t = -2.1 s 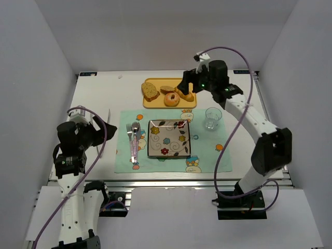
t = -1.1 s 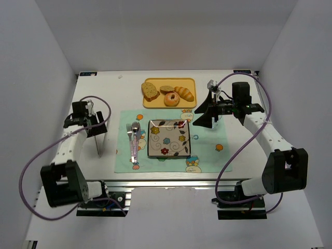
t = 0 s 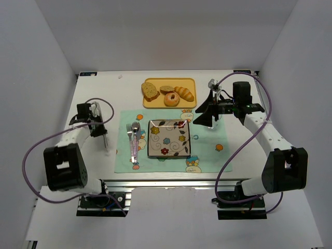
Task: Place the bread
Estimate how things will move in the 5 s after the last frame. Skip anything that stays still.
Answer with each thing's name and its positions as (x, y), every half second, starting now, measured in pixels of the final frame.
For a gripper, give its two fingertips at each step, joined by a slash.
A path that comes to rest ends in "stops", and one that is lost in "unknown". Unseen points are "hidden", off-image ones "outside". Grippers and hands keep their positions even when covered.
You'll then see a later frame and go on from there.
metal tongs: (102, 127) (124, 97) (135, 90) (135, 91) (136, 95) (135, 94) (137, 103) (146, 132) (146, 123) (147, 107) (155, 101)
large bread slice: (150, 91) (150, 91) (150, 91) (150, 91) (150, 91) (150, 89) (155, 97) (170, 130) (174, 138) stops
robot's left gripper: (105, 133)/(106, 132) (124, 103)/(128, 101) (132, 94)/(136, 90) (132, 99)/(137, 96) (135, 102)/(138, 99) (135, 99)/(137, 98) (136, 105)/(138, 104) (144, 141)/(146, 140) (142, 138)/(147, 137) (142, 109)/(145, 110) (148, 100)/(153, 105)

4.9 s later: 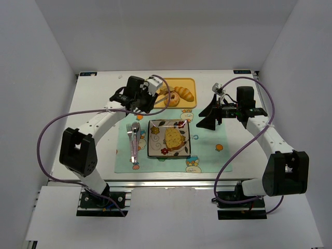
metal tongs: (155, 101) (158, 99) (158, 98) (158, 98) (158, 98) (158, 98) (157, 98) (152, 94) (147, 98) (145, 123) (145, 136)
small bread slice: (167, 90) hidden hidden hidden hidden hidden hidden hidden (160, 82) (160, 111) (160, 127)
robot's left gripper: (148, 103)/(152, 107) (151, 98)/(156, 102) (154, 97)/(158, 101) (154, 97)/(159, 102) (155, 97)/(160, 102) (154, 99)/(158, 104) (154, 101)/(156, 102) (151, 97)/(153, 99) (145, 98)/(148, 100) (140, 128)/(143, 129) (142, 141)/(146, 143)

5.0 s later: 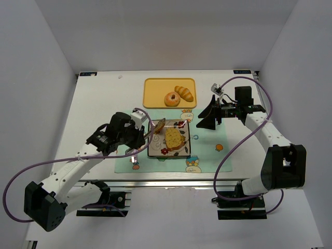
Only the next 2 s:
metal tongs: (145, 136) (144, 134) (108, 123) (97, 126) (98, 130)
robot's left gripper: (143, 141)/(145, 142) (141, 140)/(146, 143) (111, 121)/(115, 120) (91, 134)/(99, 132) (90, 135)/(103, 133)

